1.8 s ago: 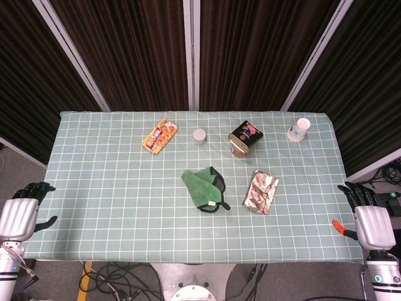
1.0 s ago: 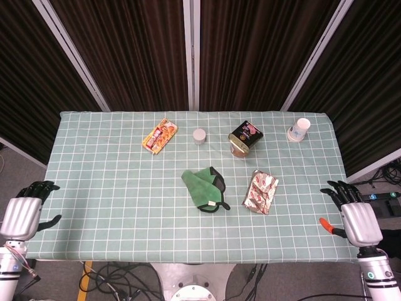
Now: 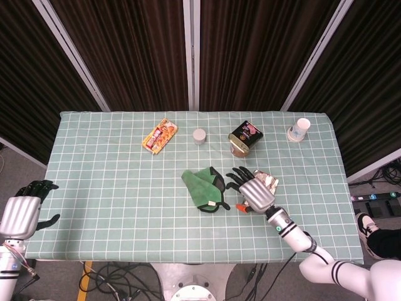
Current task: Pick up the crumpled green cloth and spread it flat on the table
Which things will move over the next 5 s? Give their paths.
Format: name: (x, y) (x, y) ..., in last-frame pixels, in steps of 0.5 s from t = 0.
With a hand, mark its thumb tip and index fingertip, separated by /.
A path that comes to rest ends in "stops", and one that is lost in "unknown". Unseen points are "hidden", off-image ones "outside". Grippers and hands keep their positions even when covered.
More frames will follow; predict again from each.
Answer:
green cloth with black trim: (204, 189) (204, 190) (203, 191) (202, 191) (200, 186) (185, 170) (177, 166) (163, 164) (156, 162) stops
left robot hand: (60, 216)/(58, 187) (59, 215)/(58, 186) (59, 215)/(58, 187) (60, 215)/(60, 186) (77, 199)/(76, 171) (112, 177)/(110, 152) (140, 170)/(134, 152) (150, 170)/(144, 158) (152, 176)/(145, 158) (154, 179)/(145, 160) (153, 179)/(146, 162)
right robot hand: (237, 206)/(227, 187) (221, 206)/(206, 187) (212, 211)/(196, 197) (206, 212)/(194, 202) (200, 191)/(190, 182) (189, 165)/(178, 153) (176, 152)/(168, 140) (155, 146)/(149, 134) (148, 144)/(141, 130) (148, 146)/(141, 131) (151, 147)/(144, 134)

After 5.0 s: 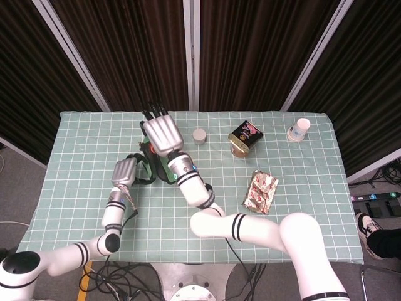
green cloth with black trim: (159, 161) (161, 161) (164, 159) (166, 158) (165, 153) (164, 152) (165, 169) (166, 188) (167, 194) (167, 197) (168, 201)
left robot hand: (153, 179)/(146, 162) (153, 178)/(146, 167) (148, 174)/(145, 167) (136, 166)/(132, 158) (127, 152)/(122, 145) (122, 153)/(118, 145) (127, 179)/(126, 171) (133, 208)/(134, 198) (133, 220)/(138, 207) (131, 227)/(138, 212) (134, 233)/(144, 210)
right robot hand: (151, 147)/(144, 134) (154, 147)/(147, 134) (160, 145)/(154, 133) (181, 149)/(173, 135) (193, 146)/(186, 133) (195, 149)/(187, 138) (199, 174)/(190, 165) (201, 201)/(192, 193) (200, 213)/(192, 206) (200, 220)/(191, 213) (199, 221)/(190, 214)

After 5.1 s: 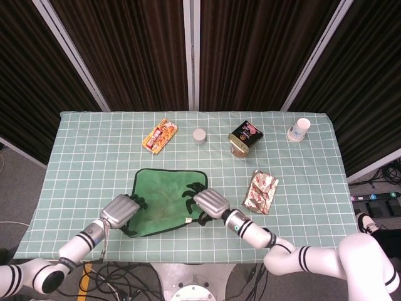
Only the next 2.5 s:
left robot hand: (136, 233)/(145, 208) (129, 224)/(139, 200) (123, 213)/(133, 188) (112, 206)/(117, 180) (110, 207)/(114, 181) (108, 205)/(112, 178)
right robot hand: (198, 221)/(190, 213) (203, 228)/(196, 220) (207, 237)/(192, 204) (207, 222)/(191, 187) (207, 229)/(189, 197) (212, 230)/(194, 197)

